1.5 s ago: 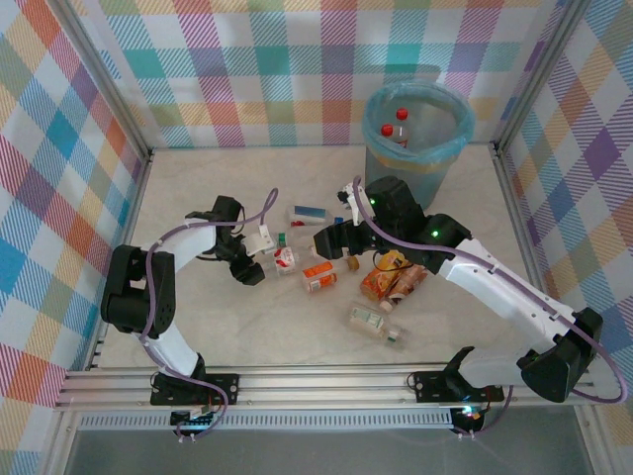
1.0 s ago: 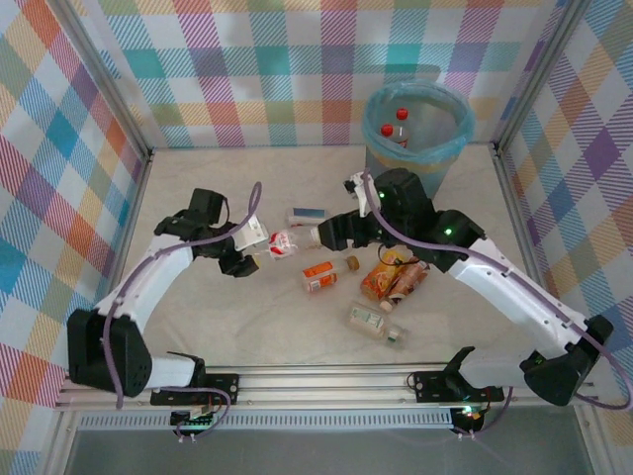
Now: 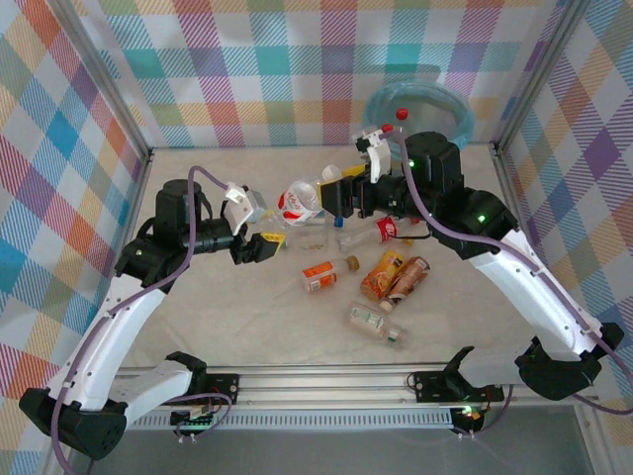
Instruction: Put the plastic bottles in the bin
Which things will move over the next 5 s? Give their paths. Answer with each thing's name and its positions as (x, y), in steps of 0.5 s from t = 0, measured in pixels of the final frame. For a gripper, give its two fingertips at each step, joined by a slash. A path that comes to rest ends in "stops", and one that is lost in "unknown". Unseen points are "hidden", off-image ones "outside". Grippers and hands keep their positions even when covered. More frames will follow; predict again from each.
white-capped clear bottle with red and white label: (298, 204) (302, 199) (307, 195) (341, 154) (387, 132) hidden hidden hidden hidden hidden hidden
robot's left gripper: (273, 214)/(284, 236) (277, 216)/(288, 239) (273, 209)/(287, 238) (263, 178)/(284, 210) (275, 159)/(297, 184) (297, 157)/(317, 182) (300, 164)/(319, 188) (301, 163)/(320, 187) (303, 165)/(322, 187) (300, 164)/(322, 185) (297, 162)/(319, 183)
robot's right gripper: (317, 189)/(337, 177) (317, 186)/(327, 180) (320, 184)/(327, 179) (362, 137)/(372, 133) (403, 74)/(417, 70) (399, 110)/(410, 107) (401, 128)/(410, 128) (405, 121)/(414, 122) (418, 123)/(427, 126) (400, 143)/(418, 151) (399, 147)/(423, 160)

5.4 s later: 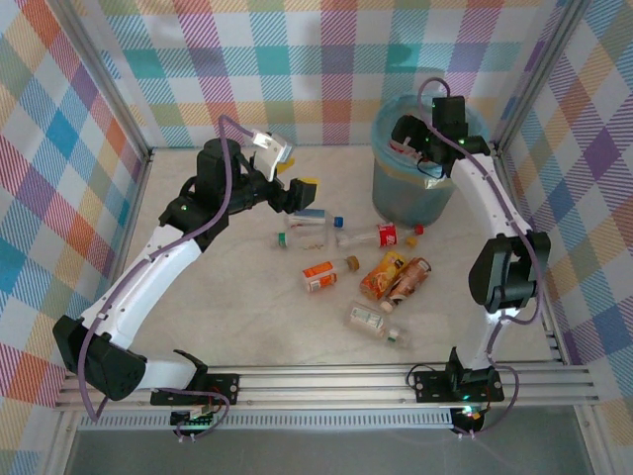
clear bottle with pale green label: (376, 324) (376, 324) (376, 324) (376, 324) (376, 324) (376, 327) (376, 319) (378, 269) (375, 236) (371, 233) (369, 231)
robot's left gripper: (295, 163)/(318, 182) (291, 182)/(313, 202) (329, 243)/(335, 280) (361, 289)/(352, 326) (369, 302)/(360, 333) (367, 310)/(359, 334) (364, 312)/(358, 331) (362, 253)/(366, 276) (355, 231)/(365, 251) stops
robot's right gripper: (402, 131)/(432, 146) (409, 114)/(443, 130) (407, 107)/(442, 117) (397, 183)/(429, 185) (405, 247)/(436, 246) (408, 254)/(441, 253) (410, 250)/(444, 248) (410, 213)/(441, 210) (397, 198)/(418, 200) (394, 197)/(411, 198) (390, 197)/(411, 199)

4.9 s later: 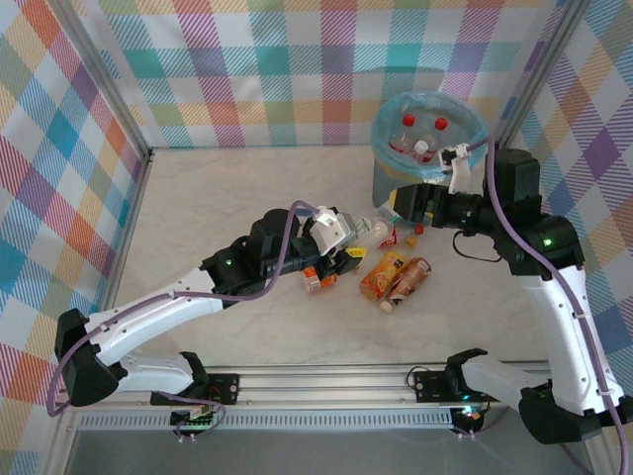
white-capped clear bottle with red and white label: (418, 154) (418, 154) (418, 154) (418, 154) (418, 154) hidden hidden hidden (393, 151) stops
clear bottle with pale green label: (369, 232) (368, 229) (374, 206) (410, 133) (408, 141) hidden hidden hidden hidden hidden hidden
robot's left gripper: (353, 228)/(363, 248) (352, 226)/(362, 246) (342, 205)/(367, 243) (318, 191)/(349, 229) (303, 193)/(336, 228) (297, 194)/(330, 228) (294, 196)/(327, 228) (282, 201)/(314, 229) (298, 232)/(321, 262) (308, 252)/(326, 279) (312, 262)/(328, 286)
robot's right gripper: (391, 197)/(411, 198) (389, 200)/(402, 201) (402, 172)/(411, 173) (425, 105)/(439, 104) (404, 123)/(416, 123) (399, 149)/(410, 149) (391, 150)/(410, 151) (397, 123)/(427, 127) (401, 128)/(432, 133) (399, 181)/(428, 184) (399, 183)/(428, 186)

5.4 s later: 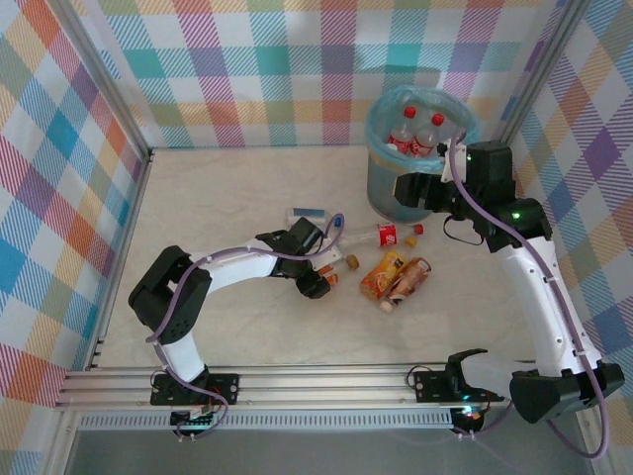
gold-capped bottle with orange label: (328, 273) (332, 240) (333, 227) (333, 222) (339, 211) (360, 182) (411, 121) hidden hidden hidden hidden
robot's left gripper: (313, 271)/(323, 288) (314, 244)/(325, 262) (318, 230)/(330, 249) (320, 223)/(333, 241) (320, 221)/(333, 240) (311, 206)/(333, 237) (305, 203)/(329, 235) (302, 211)/(326, 242) (301, 213)/(325, 244) stops
robot's right gripper: (399, 184)/(428, 187) (395, 180)/(423, 182) (362, 183)/(385, 185) (352, 193)/(368, 194) (351, 192)/(359, 193) (378, 143)/(391, 141) (419, 105)/(435, 101) (421, 139)/(435, 136) (419, 156)/(434, 155) (412, 148)/(438, 148) (412, 127)/(440, 130)

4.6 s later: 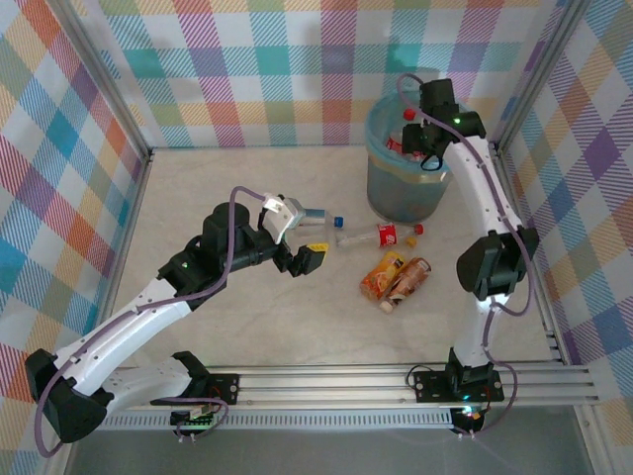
juice bottle with yellow label: (387, 270) (387, 270) (387, 270) (387, 270) (388, 270) (389, 270) (384, 253) (374, 223) (342, 216) (285, 230) (256, 241)
robot's left gripper: (302, 213)/(326, 244) (303, 219)/(326, 248) (338, 244)/(358, 270) (368, 255)/(388, 277) (372, 268)/(390, 287) (371, 278)/(385, 292) (363, 269)/(376, 283) (355, 234)/(368, 254) (334, 224)/(349, 246) (271, 240)/(288, 265) (240, 260)/(257, 282)
robot's right gripper: (413, 143)/(440, 143) (411, 124)/(439, 127) (407, 145)/(435, 146) (426, 180)/(460, 179) (427, 179)/(462, 176) (427, 179)/(463, 176) (422, 174)/(457, 172) (409, 168)/(441, 163) (386, 169)/(408, 159) (362, 158)/(370, 153) (296, 177)/(299, 167)

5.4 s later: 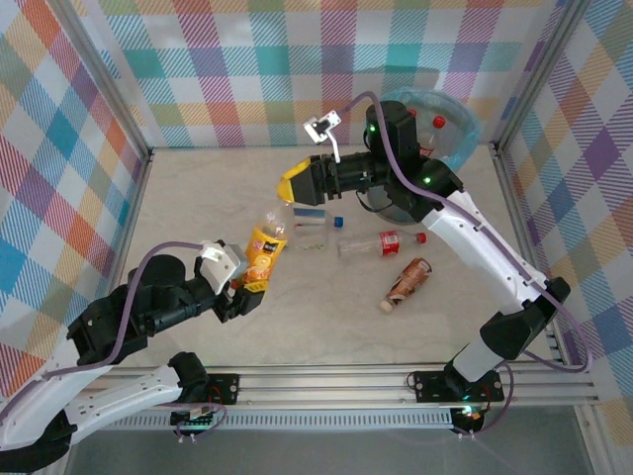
juice bottle with yellow label: (266, 245) (274, 235) (282, 224) (325, 197) (369, 170) (412, 143) (415, 160) (415, 163) (413, 159) (413, 162) (412, 166)
robot's left gripper: (251, 259)/(268, 281) (263, 252)/(280, 273) (258, 229)/(289, 261) (284, 181)/(322, 210) (338, 147)/(373, 165) (341, 151)/(374, 164) (341, 157)/(374, 170) (340, 157)/(373, 170) (341, 158)/(373, 170) (340, 163)/(372, 174) (338, 165)/(369, 176)
robot's right gripper: (279, 190)/(282, 181) (281, 194)/(283, 189) (289, 178)/(292, 173) (370, 98)/(381, 94) (420, 87)/(433, 85) (409, 122)/(420, 121) (409, 147)/(419, 147) (409, 148)/(420, 147) (410, 119)/(429, 119) (405, 144)/(410, 144) (402, 134)/(409, 134)

